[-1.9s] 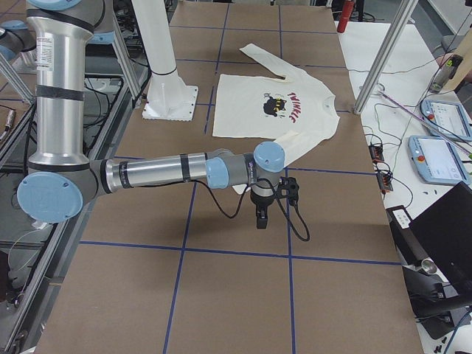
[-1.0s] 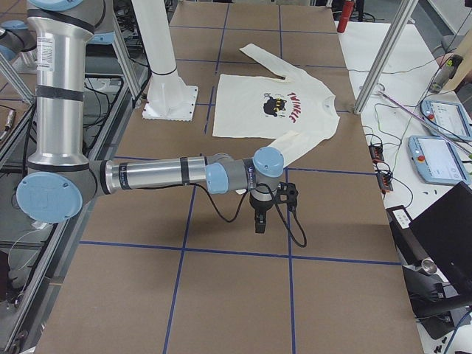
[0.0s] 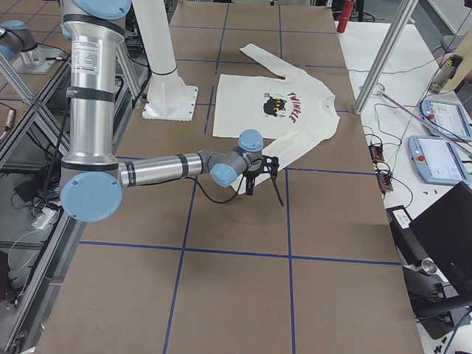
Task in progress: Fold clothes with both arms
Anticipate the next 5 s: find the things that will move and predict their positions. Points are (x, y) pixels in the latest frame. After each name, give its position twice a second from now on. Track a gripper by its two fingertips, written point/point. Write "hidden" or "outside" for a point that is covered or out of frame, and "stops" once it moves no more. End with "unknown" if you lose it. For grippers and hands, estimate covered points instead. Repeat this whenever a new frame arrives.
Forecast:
robot's right gripper: (253, 175)/(251, 193) (245, 180)/(242, 194) (242, 186)/(239, 197) (240, 191)/(239, 196) (243, 174)/(243, 174) (264, 126)/(264, 126) (286, 84)/(286, 85) (283, 66)/(283, 66) (278, 62)/(278, 62) (280, 61)/(280, 61) (283, 62)/(283, 62)

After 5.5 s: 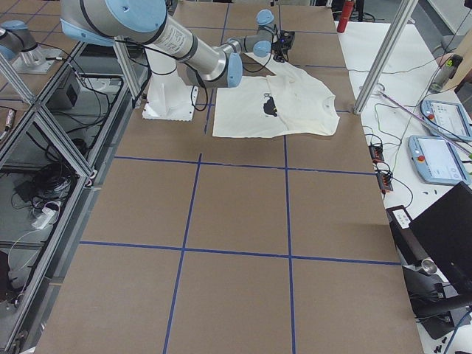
robot's left gripper: (276, 2)/(272, 7) (269, 17)/(267, 21) (257, 27)/(256, 30) (252, 34)/(251, 39) (252, 40)/(251, 44) (252, 43)/(251, 46) (251, 45)/(251, 47) (251, 45)/(251, 45) (269, 51)/(269, 51) (296, 68)/(296, 68) (290, 105)/(291, 105)
robot's right gripper: (286, 54)/(283, 62) (287, 54)/(282, 67) (281, 81)/(274, 96) (279, 99)/(271, 115) (278, 103)/(270, 119) (278, 101)/(270, 118) (277, 100)/(268, 117) (277, 101)/(269, 118) (281, 108)/(271, 126) (280, 123)/(272, 142) (282, 127)/(273, 147)

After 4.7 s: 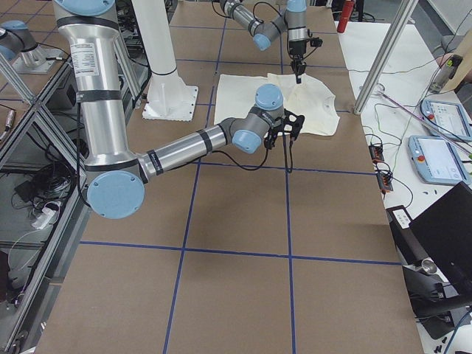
robot's left gripper: (299, 84)/(299, 84) (289, 110)/(289, 110) (287, 107)/(289, 109) (276, 82)/(279, 83) (272, 68)/(274, 69) (272, 68)/(274, 69) (272, 68)/(274, 69) (272, 68)/(274, 69) (261, 68)/(264, 69) (233, 68)/(235, 73) (222, 72)/(224, 77)
robot's right gripper: (281, 125)/(273, 145) (282, 128)/(273, 147) (282, 127)/(273, 146) (259, 118)/(250, 134) (221, 116)/(212, 128) (215, 126)/(206, 136) (217, 131)/(210, 138) (214, 134)/(214, 134) stops

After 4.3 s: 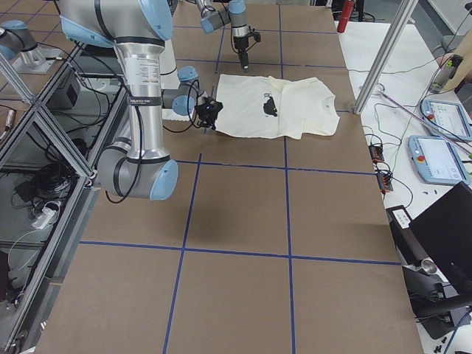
cream long-sleeve shirt: (275, 107) (275, 107) (275, 107) (275, 107) (275, 107) (271, 106) (267, 104) (272, 105) (277, 105) (282, 106) (285, 106)
robot's left gripper: (243, 69)/(245, 73) (225, 70)/(227, 75) (221, 73)/(223, 78) (220, 74)/(222, 79) (221, 76)/(221, 78) (221, 76)/(221, 76) (213, 63)/(213, 63) (216, 62)/(216, 62) (252, 54)/(252, 55) (278, 51)/(278, 51) (296, 62)/(296, 62)
robot's right gripper: (215, 129)/(214, 129) (213, 131)/(213, 131) (213, 131)/(213, 131) (213, 131)/(213, 131) (213, 131)/(213, 131) (213, 129)/(213, 129) (202, 124)/(201, 124) (205, 117)/(205, 118) (238, 112)/(238, 113) (275, 113)/(274, 114) (299, 119)/(299, 120)

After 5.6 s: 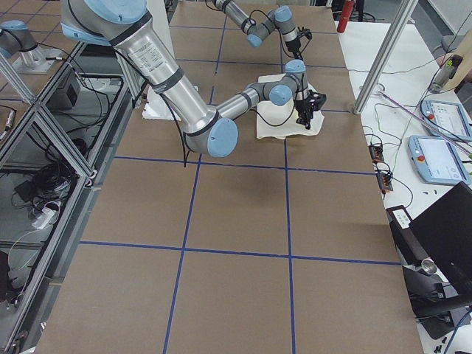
robot's right gripper: (308, 128)/(308, 129) (311, 128)/(311, 128) (313, 129)/(311, 131) (307, 120)/(302, 128) (287, 127)/(279, 135) (276, 127)/(267, 135) (269, 128)/(260, 137) (265, 133)/(257, 140) (264, 132)/(257, 139) (263, 133)/(256, 139) (261, 136)/(259, 138)

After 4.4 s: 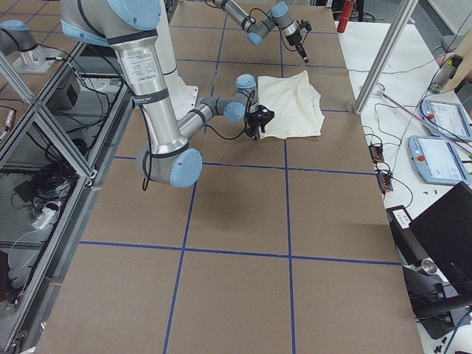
cream long-sleeve shirt: (291, 106) (288, 107) (286, 108) (265, 115) (232, 126) (230, 127) (227, 127) (227, 127) (229, 125) (231, 123) (246, 118)
robot's left gripper: (306, 61)/(307, 63) (307, 61)/(308, 63) (308, 60)/(309, 62) (301, 62)/(302, 63) (283, 63)/(283, 64) (265, 66)/(268, 66) (241, 82)/(246, 84) (237, 90)/(240, 93) (238, 92)/(240, 94) (244, 90)/(244, 90) (266, 81)/(266, 81)
robot's right gripper: (263, 132)/(256, 139) (262, 135)/(258, 138) (260, 133)/(260, 133) (223, 126)/(223, 126) (174, 119)/(174, 119) (187, 119)/(179, 126) (218, 121)/(205, 132) (228, 124)/(216, 135) (229, 124)/(217, 135) (230, 124)/(217, 136) (233, 120)/(221, 132)

